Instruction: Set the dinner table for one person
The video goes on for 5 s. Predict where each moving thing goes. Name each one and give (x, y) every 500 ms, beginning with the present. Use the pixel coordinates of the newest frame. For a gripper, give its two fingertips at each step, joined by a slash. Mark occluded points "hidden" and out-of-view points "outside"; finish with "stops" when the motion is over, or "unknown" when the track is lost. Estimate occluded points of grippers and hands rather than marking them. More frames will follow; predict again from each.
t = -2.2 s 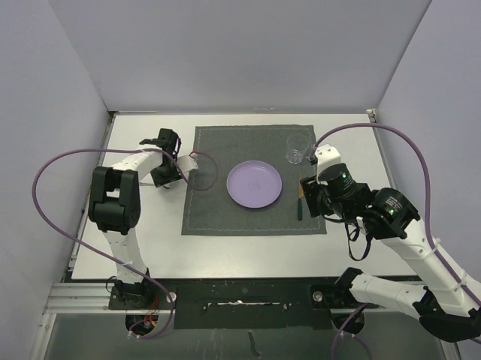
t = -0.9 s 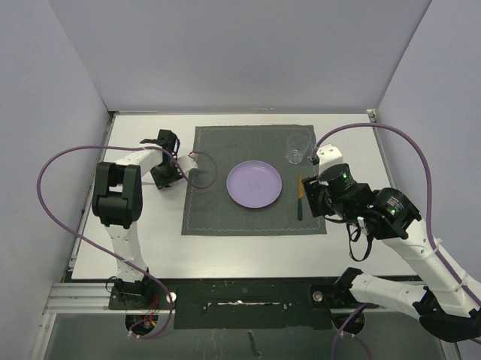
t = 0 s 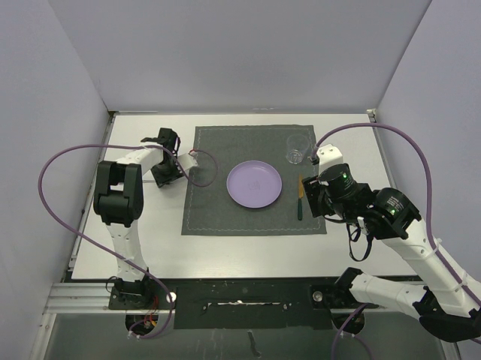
robot's left gripper: (158, 181)/(160, 186) (156, 177)/(159, 184) (157, 175)/(160, 181) (159, 177)/(162, 183) (159, 181)/(161, 186) (159, 180)/(160, 181) (166, 176)/(166, 176) (167, 173)/(167, 173) (159, 173)/(168, 178) (151, 163)/(168, 179) (146, 167)/(162, 182)

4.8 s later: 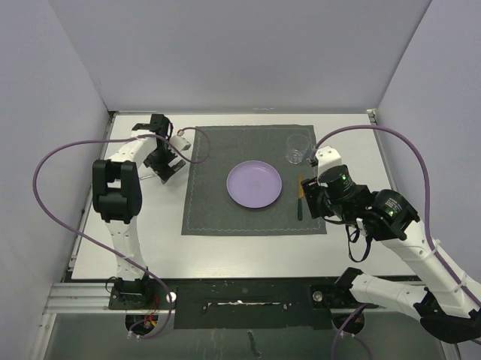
robot's left gripper: (149, 167)/(165, 183) (148, 170)/(162, 183) (156, 175)/(161, 180) (158, 176)/(159, 178) (157, 174)/(159, 175) (153, 167)/(155, 167) (153, 177)/(164, 184) (157, 178)/(161, 181) (154, 175)/(157, 175) (149, 175)/(156, 177) (154, 169)/(163, 172)

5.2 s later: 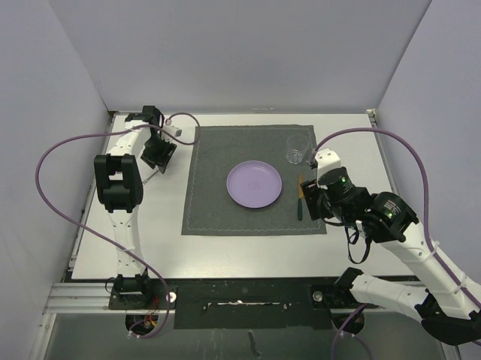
silver fork: (155, 173) (155, 173) (155, 173) (155, 174) (159, 174) (187, 181) (204, 186) (215, 191) (215, 192) stops
robot's left gripper: (155, 169)/(164, 173) (157, 170)/(165, 174) (154, 171)/(161, 175) (158, 173)/(159, 173) (161, 169)/(162, 170) (191, 175)/(193, 176) (205, 180)/(207, 180) (217, 185)/(218, 185) (215, 186)/(216, 186) (213, 189)/(215, 189) (214, 191)/(216, 191)
robot's right gripper: (311, 203)/(330, 195) (311, 203)/(330, 195) (310, 203)/(330, 195) (310, 203)/(330, 195) (306, 207)/(325, 199) (292, 207)/(306, 202) (290, 210)/(302, 206) stops

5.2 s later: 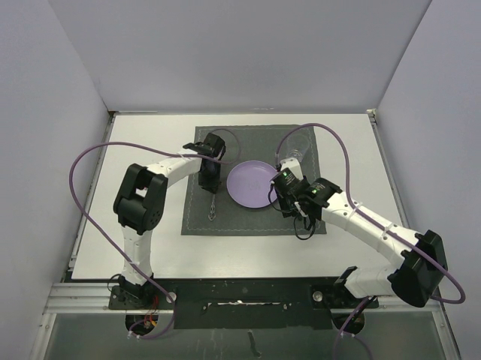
robot's left gripper: (214, 191)/(216, 191) (212, 191)/(217, 191) (211, 187)/(218, 187) (199, 171)/(206, 171) (189, 189)/(197, 189) (191, 194)/(198, 194) stops
robot's right gripper: (289, 208)/(301, 205) (289, 208)/(301, 205) (289, 208)/(301, 205) (299, 200)/(309, 198) (297, 198)/(304, 197) (301, 198)/(308, 197) (296, 200)/(302, 200) (297, 203)/(302, 204) (300, 204)/(303, 204) (302, 199)/(305, 199) (295, 202)/(298, 202)

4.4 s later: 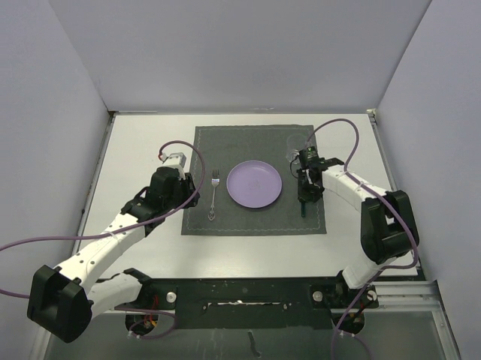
robot's left gripper: (191, 195)/(199, 194) (191, 196)/(198, 195) (191, 197)/(198, 197) (191, 198)/(198, 197) (191, 198)/(198, 197) (191, 198)/(198, 198) (190, 200)/(198, 199) (191, 200)/(198, 200) (193, 200)/(194, 200) (192, 200)/(193, 200) (187, 199)/(188, 199)
robot's right gripper: (302, 200)/(305, 201) (297, 200)/(300, 200) (291, 201)/(294, 201) (294, 198)/(297, 198) (295, 200)/(298, 200) (294, 200)/(297, 200) (293, 200)/(298, 200) (289, 198)/(301, 197) (307, 172)/(309, 172) (314, 205)/(316, 205) (308, 220)/(309, 220)

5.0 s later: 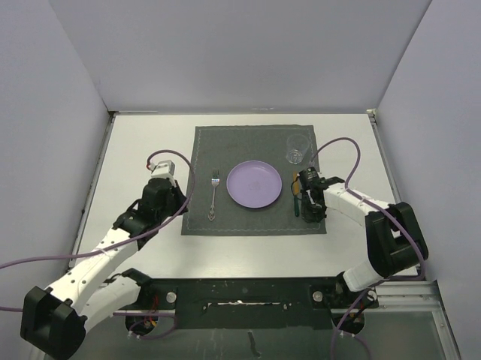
robot's left gripper: (186, 199)/(187, 199) (181, 200)/(183, 200) (176, 198)/(177, 198) (174, 196)/(176, 196) (174, 198)/(175, 198) (179, 204)/(180, 204) (183, 228)/(184, 228) (184, 229)/(185, 228) (187, 228)/(188, 227) (191, 225)/(192, 225) (188, 231)/(188, 230)

